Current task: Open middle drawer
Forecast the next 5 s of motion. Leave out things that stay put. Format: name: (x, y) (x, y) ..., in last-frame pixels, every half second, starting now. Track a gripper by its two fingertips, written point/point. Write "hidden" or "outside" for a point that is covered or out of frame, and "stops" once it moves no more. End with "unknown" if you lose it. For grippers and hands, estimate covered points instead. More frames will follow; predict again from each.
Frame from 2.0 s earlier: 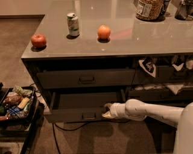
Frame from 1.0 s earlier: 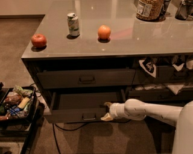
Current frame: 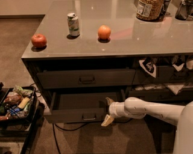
robot gripper: (106, 98)/(102, 125) (105, 99)/(101, 128) (103, 103)/(100, 124) (101, 107)/(100, 118) (101, 111)/(100, 113) (100, 109)/(100, 111) (100, 105)/(100, 106) (101, 100)/(101, 102) (102, 100)/(102, 102) (103, 101)/(103, 103) (103, 103)/(103, 105)

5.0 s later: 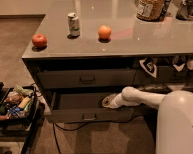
dark gray drawer with metal handle: (88, 106) (88, 109) (88, 111) (88, 113) (88, 115) (88, 119) (88, 122) (88, 124) stops
robot gripper: (103, 103)/(103, 105) (103, 108)/(103, 109) (103, 112)/(103, 114) (103, 117)/(103, 119) (102, 122)/(103, 124) (103, 128)/(104, 130) (103, 134)/(105, 136) (103, 140)/(104, 142) (102, 139)/(104, 141) (102, 131)/(103, 133) (102, 116)/(103, 118)

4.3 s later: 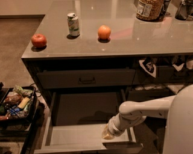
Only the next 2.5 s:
robot gripper: (102, 137)/(103, 138) (102, 121)/(103, 123) (103, 106)/(103, 108) (106, 94)/(106, 96) (115, 94)/(115, 96) (115, 95)/(115, 97)

